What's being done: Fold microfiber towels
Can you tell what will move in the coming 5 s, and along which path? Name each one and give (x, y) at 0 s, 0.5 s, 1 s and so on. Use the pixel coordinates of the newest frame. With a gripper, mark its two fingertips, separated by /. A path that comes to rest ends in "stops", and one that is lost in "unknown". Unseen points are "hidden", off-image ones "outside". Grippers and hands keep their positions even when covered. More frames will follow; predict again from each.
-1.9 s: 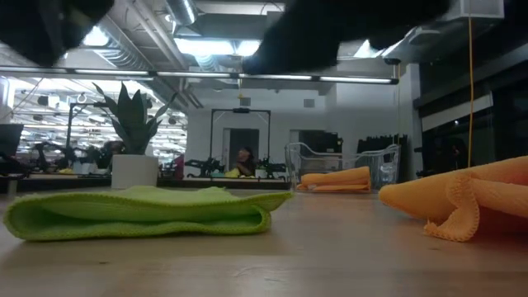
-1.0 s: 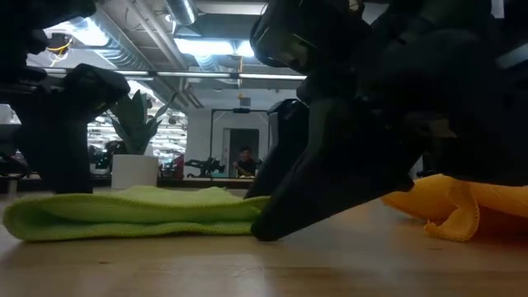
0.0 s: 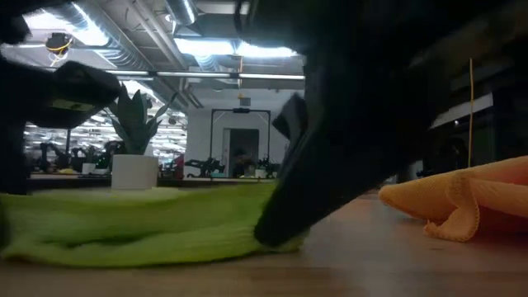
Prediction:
green microfiber towel: (144, 224) (148, 120) (140, 144) (140, 195) (140, 204) stops
robot's left gripper: (1, 236)/outside outside (75, 43)/(75, 43) (100, 153)/(100, 153) (124, 165)/(117, 169) (138, 160)/(119, 173) (138, 123)/(122, 134) (88, 50)/(72, 51) outside (84, 1)/outside outside
robot's right gripper: (257, 230)/(256, 230) outside (227, 66)/(227, 66) (220, 156)/(220, 155) (222, 172)/(223, 171) (238, 183)/(242, 173) (257, 138)/(261, 128) (332, 111)/(332, 99) (459, 180)/(442, 175) (382, 70)/(340, 103) outside/(358, 12)

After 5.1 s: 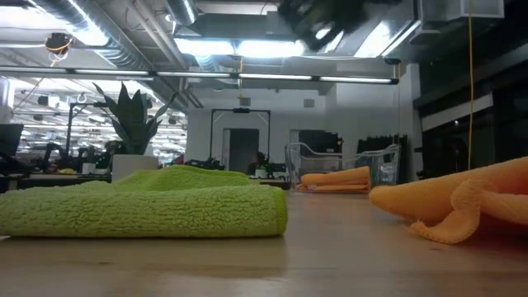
robot's left gripper: outside outside outside outside outside outside (98, 39)/(69, 25) (78, 146)/(36, 151) (87, 151)/(33, 159) (72, 196)/(5, 217) (68, 215)/outside
robot's right gripper: (359, 3)/(321, 33) (150, 97)/(159, 109) (152, 195)/(167, 193) (147, 107)/(162, 113) (100, 190)/(119, 191) (139, 60)/(153, 71) (226, 78)/(228, 89) (212, 167)/(217, 167) (225, 184)/(229, 184) (224, 189)/(228, 183) (231, 241)/(236, 222)

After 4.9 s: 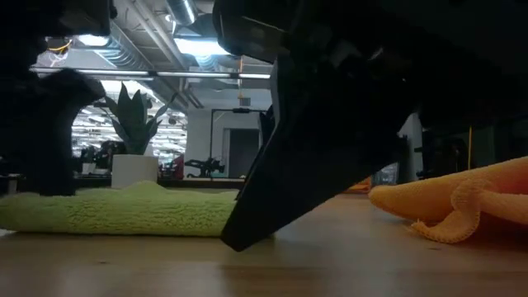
green microfiber towel: (136, 210) (137, 210) (141, 214) (152, 205) (178, 156) (160, 194) (155, 208) (154, 215) (153, 224) stops
robot's left gripper: (71, 203)/(2, 226) (60, 232)/outside (43, 242)/(28, 249) outside outside outside outside outside outside outside outside
robot's right gripper: (229, 240)/(233, 220) (243, 248)/(245, 226) (249, 240)/(252, 234) (257, 242)/(257, 242) (311, 85)/(310, 91) (252, 180)/(253, 182) (239, 217)/(240, 218) (226, 200)/(239, 212) (197, 109)/(215, 138) outside/(156, 33) outside

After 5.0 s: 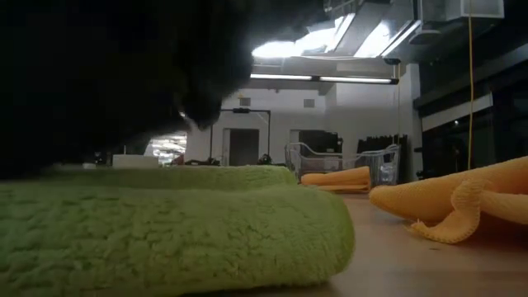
green microfiber towel: (153, 226) (147, 222) (142, 217) (136, 213) (172, 204) (208, 196) (215, 194) stops
robot's left gripper: outside outside outside outside outside (115, 12)/outside (125, 104)/(121, 99) (136, 150)/(135, 147) (132, 170)/(130, 168) (127, 185)/(125, 185) (136, 191)/(137, 191)
robot's right gripper: outside outside/(64, 41) outside/(13, 126) (118, 240)/(136, 229) (178, 178)/(201, 179) (214, 57)/(229, 63) (282, 131)/(290, 127) (279, 167)/(281, 159) (273, 171)/(276, 168) (275, 172)/(276, 167) (275, 190)/(272, 180)

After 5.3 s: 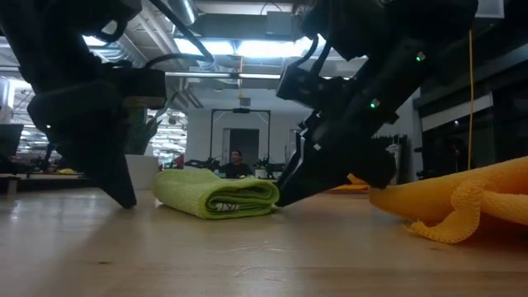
green microfiber towel: (215, 194) (209, 195) (202, 195) (198, 196) (198, 196) (198, 196) (198, 196) (194, 195) (190, 194) (188, 192) (195, 188)
robot's left gripper: (131, 202)/(132, 203) (155, 194)/(156, 197) (165, 185)/(167, 188) (158, 162)/(159, 161) (155, 166)/(155, 165) (154, 167)/(155, 166) (145, 173)/(144, 172) (148, 200)/(148, 202) (154, 199)/(155, 200) (161, 199)/(162, 199) (160, 199)/(161, 199)
robot's right gripper: (273, 204)/(272, 193) (257, 213)/(258, 206) (242, 190)/(243, 186) (252, 170)/(248, 155) (257, 183)/(242, 162) (251, 169)/(237, 146) (256, 194)/(224, 156) (240, 219)/(202, 183) (218, 224)/(182, 185) (216, 227)/(186, 193) (204, 215)/(200, 210)

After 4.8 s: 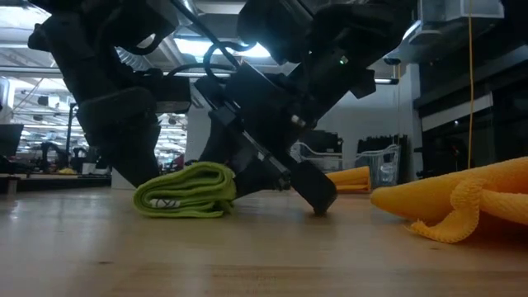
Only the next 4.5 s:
green microfiber towel: (187, 191) (206, 182) (300, 95) (329, 121) (336, 148) (332, 164) stops
robot's left gripper: (160, 199)/(161, 200) (152, 198)/(152, 198) (140, 155)/(140, 150) (145, 151)/(144, 146) (159, 151)/(160, 148) (160, 151)/(160, 148) (159, 151)/(160, 148) (161, 150)/(162, 147) (168, 145)/(169, 141) (169, 145)/(170, 140)
robot's right gripper: (210, 223)/(193, 203) (214, 195)/(213, 193) (292, 98)/(292, 97) (324, 114)/(324, 113) (327, 150)/(327, 149) (324, 160)/(326, 152) (325, 125)/(331, 117) (380, 90)/(381, 91) (409, 169)/(411, 164) (355, 193)/(362, 199)

